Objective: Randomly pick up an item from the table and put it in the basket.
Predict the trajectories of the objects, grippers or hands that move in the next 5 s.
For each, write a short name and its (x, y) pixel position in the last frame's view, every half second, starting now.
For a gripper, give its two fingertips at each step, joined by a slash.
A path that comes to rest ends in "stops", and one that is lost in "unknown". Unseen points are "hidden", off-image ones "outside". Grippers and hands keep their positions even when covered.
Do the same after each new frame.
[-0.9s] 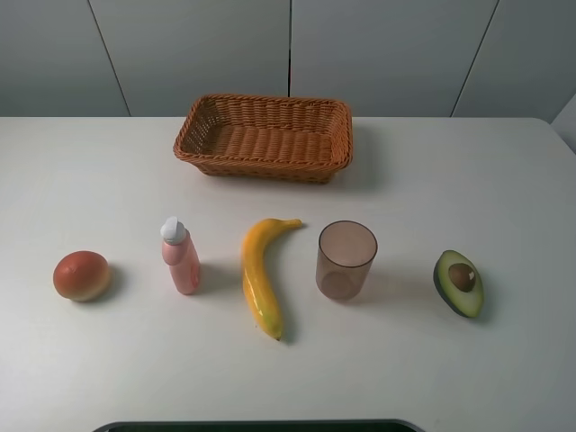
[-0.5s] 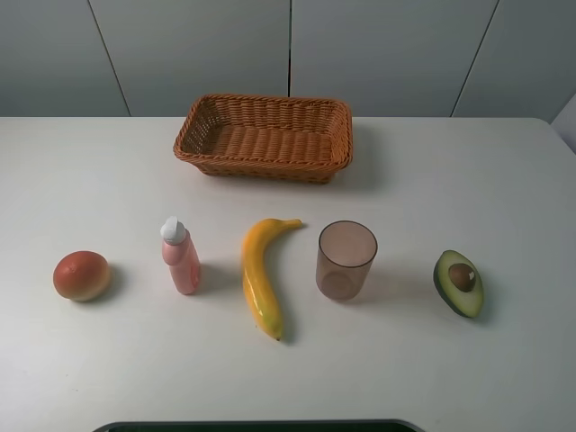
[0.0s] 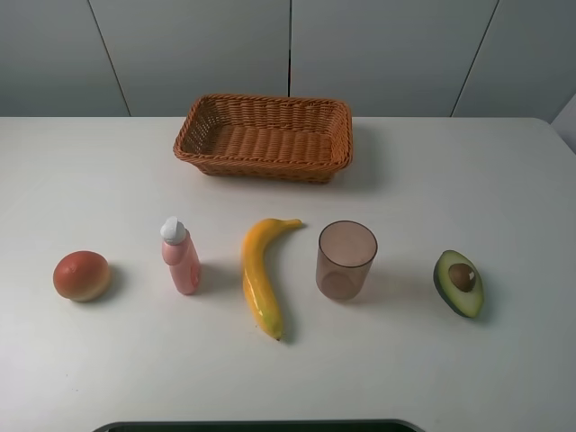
halved avocado with brown pit: (459, 283) (459, 283) (459, 283) (459, 283) (459, 283) (459, 283) (459, 283) (459, 283) (459, 283) (460, 283) (455, 255)
black robot gripper: outside outside outside outside outside (495, 194)/(574, 202) (464, 238)/(540, 243) (434, 279)/(506, 282) (428, 290)/(493, 291) (433, 292)/(487, 293) (431, 264)/(479, 264)

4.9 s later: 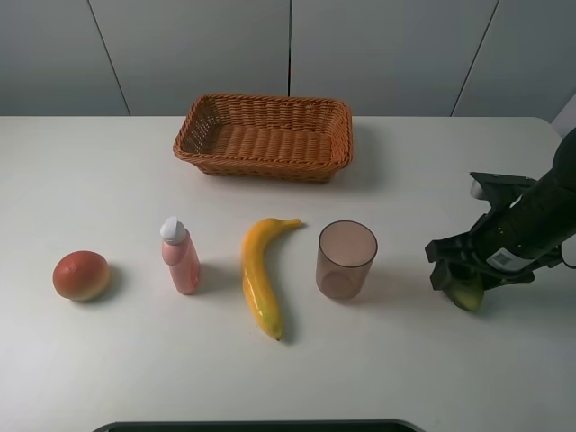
halved avocado with brown pit: (459, 279) (435, 128) (398, 34) (315, 117) (300, 139) (303, 145) (306, 150) stops
black robot gripper: (435, 289)/(483, 289) (410, 136)/(459, 136) (373, 41)/(420, 40) (295, 124)/(333, 121) (284, 123)/(327, 116) (291, 102)/(342, 91) (296, 85)/(353, 71) outside outside outside outside

